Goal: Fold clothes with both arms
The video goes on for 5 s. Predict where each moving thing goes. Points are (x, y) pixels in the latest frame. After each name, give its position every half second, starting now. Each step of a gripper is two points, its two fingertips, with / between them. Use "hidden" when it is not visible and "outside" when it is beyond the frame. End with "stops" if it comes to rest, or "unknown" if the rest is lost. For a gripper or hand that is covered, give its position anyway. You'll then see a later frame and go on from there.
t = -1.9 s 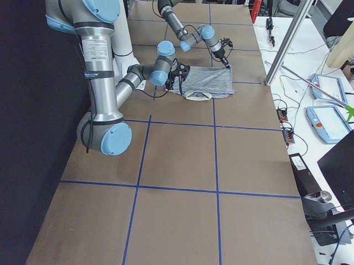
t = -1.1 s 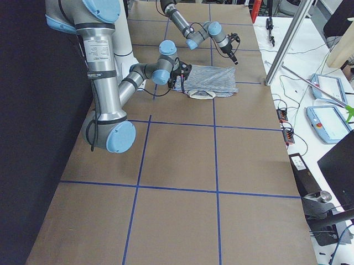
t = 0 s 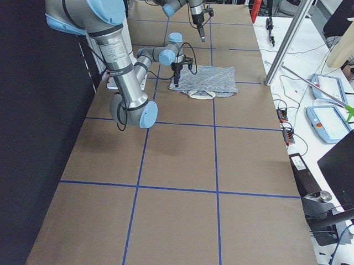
robot's left gripper: (202, 38)/(204, 43) (197, 34)/(199, 38) (197, 34)/(199, 38) (197, 34)/(198, 38) (196, 34)/(198, 38) (195, 35)/(196, 39) stops
robot's right gripper: (178, 79)/(177, 87) (178, 81)/(177, 88) (177, 83)/(176, 90) (175, 86)/(175, 92) (176, 87)/(175, 93) (176, 92)/(176, 98) (179, 87)/(180, 94) (183, 84)/(184, 91) (184, 86)/(185, 92) (184, 87)/(185, 94) (184, 89)/(185, 95)

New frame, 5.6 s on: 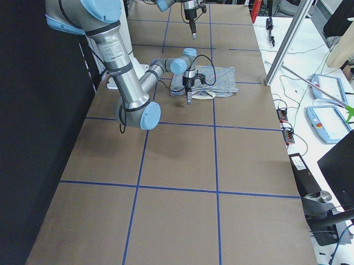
robot's right gripper: (187, 98)/(188, 104) (193, 90)/(196, 96) (199, 86)/(202, 92) (198, 87)/(200, 93) (199, 92)/(201, 98) (203, 102)/(208, 108) (213, 95)/(217, 101) (220, 85)/(225, 91) (221, 85)/(226, 90) (220, 88)/(225, 93) (222, 92)/(226, 97)

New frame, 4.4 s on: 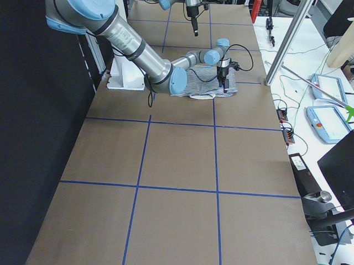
robot's left gripper: (195, 33)/(196, 37) (195, 34)/(196, 37) (195, 33)/(196, 36) (195, 36)/(196, 39) (183, 51)/(187, 56) (179, 59)/(183, 65) (177, 62)/(182, 68) (177, 63)/(181, 68) (178, 66)/(179, 68) (177, 66)/(178, 67) (177, 63)/(177, 63)
robot's right gripper: (220, 87)/(225, 93) (221, 91)/(226, 96) (233, 99)/(239, 105) (233, 89)/(238, 97) (214, 77)/(215, 87) (205, 73)/(205, 83) (205, 73)/(204, 83) (205, 73)/(204, 83) (205, 74)/(204, 84) (204, 73)/(203, 83) (193, 70)/(188, 79)

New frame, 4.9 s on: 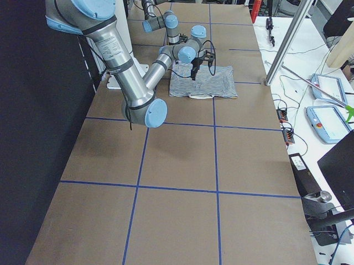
striped shirt: (202, 81) (202, 81) (202, 81) (201, 81) (201, 81) (201, 81) (201, 80) (202, 80) (202, 80) (196, 79) (191, 79)
robot's left gripper: (177, 64)/(177, 64) (176, 63)/(176, 63) (176, 63)/(176, 63) (176, 63)/(176, 63) (176, 63)/(176, 63) (176, 63)/(176, 63) (176, 63)/(176, 63) (176, 63)/(176, 63) (176, 63)/(176, 63) (166, 63)/(166, 63) (159, 63)/(159, 63)
robot's right gripper: (197, 70)/(194, 80) (182, 71)/(174, 79) (178, 78)/(168, 84) (179, 82)/(169, 88) (179, 84)/(169, 89) (178, 86)/(169, 90) (175, 87)/(171, 89) (174, 86)/(173, 86) (174, 85)/(174, 85) (168, 81)/(167, 81) (162, 80)/(161, 80)

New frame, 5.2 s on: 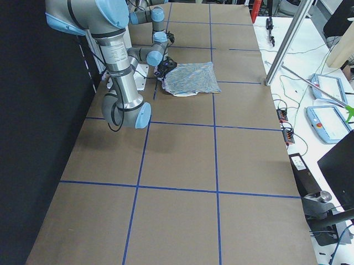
striped shirt: (189, 78) (191, 78) (195, 78) (200, 79) (204, 79) stops
robot's left gripper: (161, 62)/(161, 62) (168, 61)/(168, 61) (175, 59)/(175, 59) (206, 55)/(208, 55) (218, 46)/(224, 51) (218, 47)/(224, 51) (218, 47)/(223, 51) (218, 47)/(223, 51) (216, 47)/(221, 51) (216, 47)/(221, 51) (220, 35)/(223, 39)
robot's right gripper: (164, 80)/(163, 80) (173, 79)/(173, 79) (180, 79)/(180, 79) (211, 80)/(210, 80) (232, 83)/(229, 89) (232, 78)/(228, 87) (216, 76)/(216, 83) (211, 81)/(214, 85) (216, 87)/(220, 91) (234, 93)/(240, 97) (239, 97)/(246, 105)

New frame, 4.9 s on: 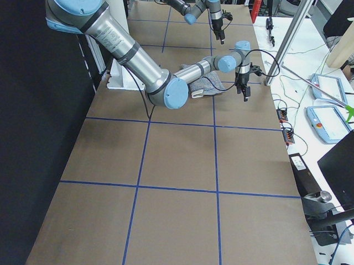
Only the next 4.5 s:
robot's left gripper: (218, 40)/(222, 44) (225, 16)/(225, 22) outside/(219, 3) outside/(210, 1) outside/(205, 1) outside stops
robot's right gripper: (239, 95)/(245, 102) (234, 106)/(241, 116) (210, 133)/(216, 150) (195, 152)/(199, 170) (192, 161)/(193, 181) (192, 164)/(193, 183) (193, 163)/(194, 182) (194, 162)/(195, 182) (195, 163)/(196, 182) (200, 163)/(200, 183)

